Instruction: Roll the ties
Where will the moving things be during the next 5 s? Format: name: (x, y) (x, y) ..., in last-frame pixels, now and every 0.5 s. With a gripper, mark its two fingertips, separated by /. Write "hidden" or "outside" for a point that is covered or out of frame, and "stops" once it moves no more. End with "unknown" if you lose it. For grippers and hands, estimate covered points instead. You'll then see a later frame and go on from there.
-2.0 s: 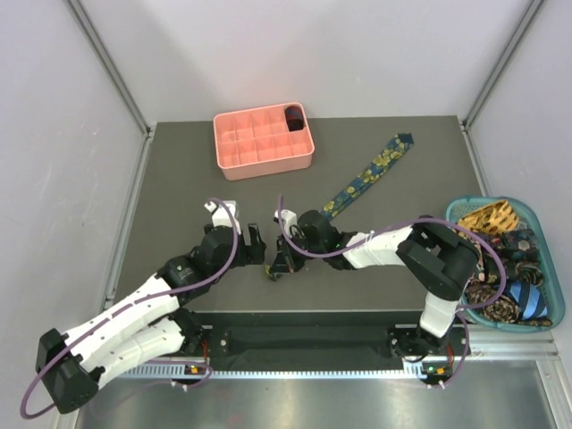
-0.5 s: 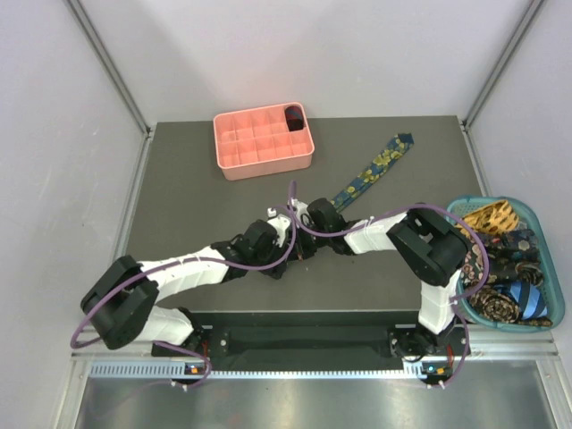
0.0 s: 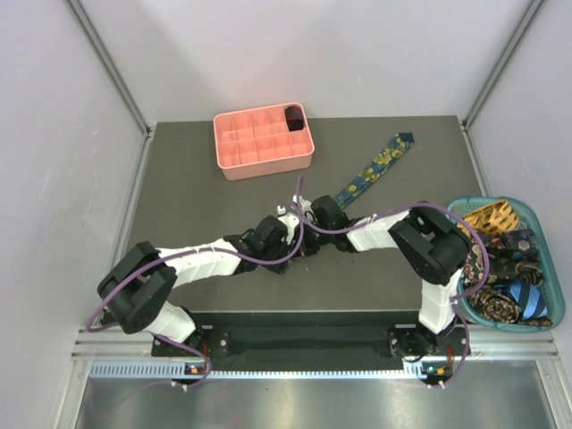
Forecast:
robot's left gripper: (280, 261)/(286, 265) (282, 261)/(290, 266) (284, 258)/(293, 264) (289, 259)/(293, 262) (295, 260)/(299, 263) (295, 260)/(300, 263) (294, 259)/(302, 265) (292, 255)/(305, 264) (296, 256)/(302, 260) stops
robot's right gripper: (284, 257)/(285, 257) (287, 256)/(287, 256) (288, 255)/(288, 255) (290, 251)/(294, 250) (304, 239)/(307, 238) (301, 246)/(302, 246) (301, 257)/(301, 257) (300, 256)/(300, 256) (299, 252)/(300, 252) (310, 236)/(313, 237) (328, 262)/(334, 260)

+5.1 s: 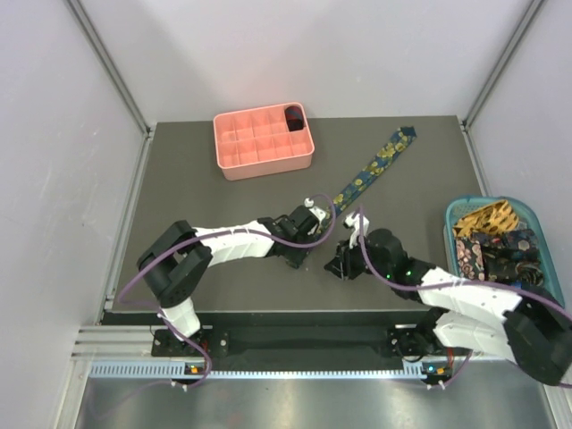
robot's left gripper: (297, 257)/(302, 260) (297, 258)/(302, 261) (297, 258)/(303, 262) (298, 260)/(303, 263) (298, 260)/(303, 263) (298, 260)/(304, 264) (297, 259)/(308, 267) (295, 243)/(319, 256) (251, 207)/(278, 205) (224, 225)/(250, 217) (233, 235)/(256, 229)
robot's right gripper: (325, 265)/(331, 261) (302, 294)/(308, 284) (285, 279)/(291, 264) (291, 274)/(296, 260) (291, 268)/(295, 254) (294, 262)/(296, 255) (296, 261)/(297, 259) (296, 261)/(297, 259) (296, 261)/(297, 259) (295, 255)/(296, 253) (294, 251)/(295, 249)

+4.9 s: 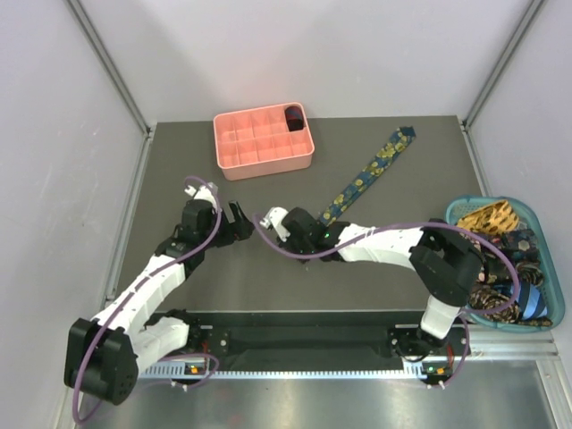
robot's left gripper: (229, 233)/(253, 226) (250, 243)/(274, 244) (279, 240)/(301, 251) (290, 237)/(310, 252) (295, 240)/(311, 252) (301, 245)/(309, 252) (302, 246)/(309, 252) (299, 244)/(312, 254) (304, 242)/(312, 248) stops
robot's right gripper: (294, 252)/(295, 250) (296, 249)/(297, 248) (299, 247)/(300, 247) (302, 244)/(303, 243) (303, 243)/(304, 243) (303, 243)/(305, 242) (304, 240)/(308, 239) (307, 240)/(308, 240) (307, 239)/(308, 239) (310, 231)/(314, 231) (336, 231)/(341, 231)

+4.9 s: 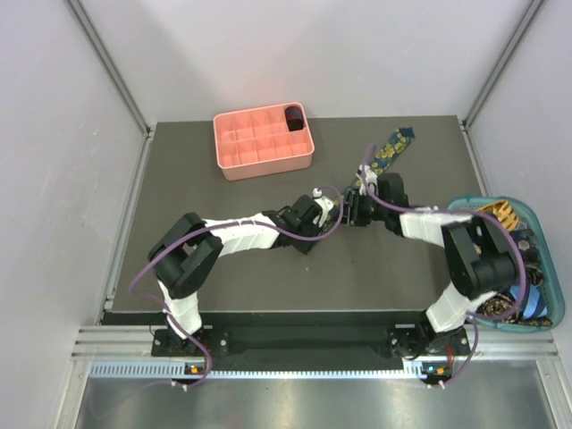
robot's left gripper: (304, 243)/(311, 248) (302, 247)/(309, 251) (302, 247)/(309, 252) (302, 248)/(309, 252) (302, 248)/(309, 252) (302, 248)/(309, 252) (302, 247)/(309, 252) (305, 235)/(321, 245) (266, 193)/(294, 196) (236, 213)/(262, 206) (239, 224)/(263, 217)
robot's right gripper: (331, 220)/(335, 221) (327, 260)/(334, 257) (299, 279)/(309, 268) (284, 265)/(292, 250) (293, 258)/(298, 243) (300, 253)/(303, 242) (303, 250)/(304, 245) (306, 246)/(308, 242) (304, 249)/(306, 244) (297, 251)/(300, 247) (295, 249)/(298, 246)

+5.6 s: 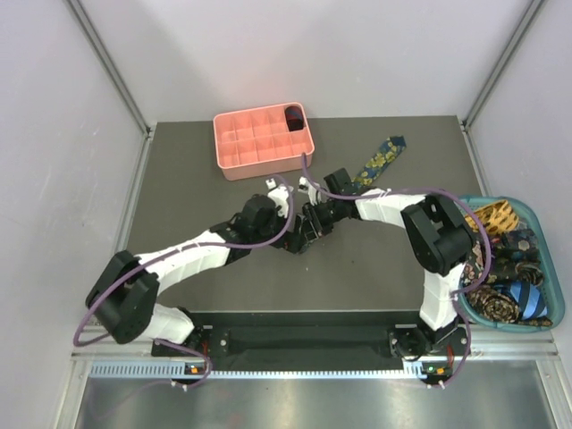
robot's left gripper: (281, 231)/(306, 240) (284, 233)/(306, 246) (295, 233)/(312, 248) (301, 238)/(311, 248) stops
robot's right gripper: (299, 243)/(301, 242) (302, 240)/(304, 240) (302, 240)/(304, 239) (303, 239)/(305, 239) (304, 238)/(306, 237) (307, 229)/(312, 229) (334, 212)/(341, 213) (332, 239)/(341, 236) (304, 265)/(313, 254) (288, 260)/(295, 245) (298, 247)/(304, 234)

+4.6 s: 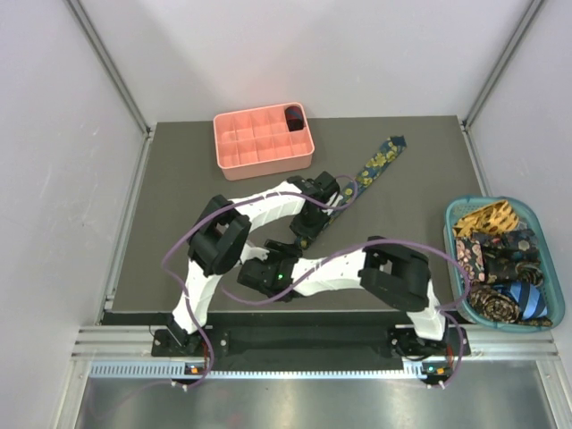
robot's left gripper: (301, 241)/(309, 246) (301, 241)/(309, 247) (301, 241)/(309, 246) (301, 235)/(318, 247) (276, 197)/(305, 203) (247, 201)/(273, 196) (239, 213)/(263, 208) (250, 214)/(272, 215) (264, 203)/(278, 207) (259, 199)/(278, 202) (263, 213)/(284, 214)
robot's right gripper: (288, 259)/(295, 244) (299, 247)/(304, 234) (303, 242)/(304, 238) (302, 242)/(304, 238) (303, 244)/(305, 240) (302, 244)/(304, 240) (300, 242)/(303, 239) (300, 239)/(302, 238) stops

